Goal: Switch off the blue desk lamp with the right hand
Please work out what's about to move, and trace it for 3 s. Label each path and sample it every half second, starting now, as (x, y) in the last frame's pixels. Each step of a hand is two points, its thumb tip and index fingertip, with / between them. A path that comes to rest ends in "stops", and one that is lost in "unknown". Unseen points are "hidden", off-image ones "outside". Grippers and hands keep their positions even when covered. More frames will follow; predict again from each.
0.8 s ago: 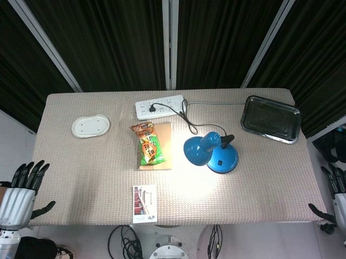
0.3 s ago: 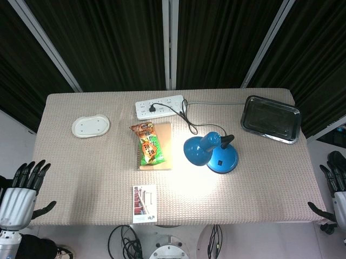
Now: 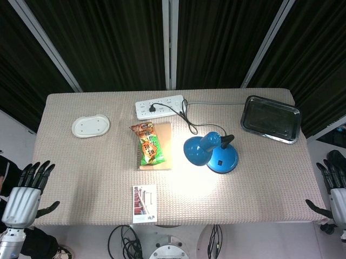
left robot hand: (59, 202)/(54, 165) (59, 203)/(55, 166) (59, 203)/(54, 166) (57, 203)/(52, 166) (55, 203)/(49, 165) stops
right robot hand: (306, 201)/(317, 163) (286, 191)/(288, 158) (256, 189)/(251, 159) (239, 184)/(229, 160) (229, 181)/(219, 161) stops

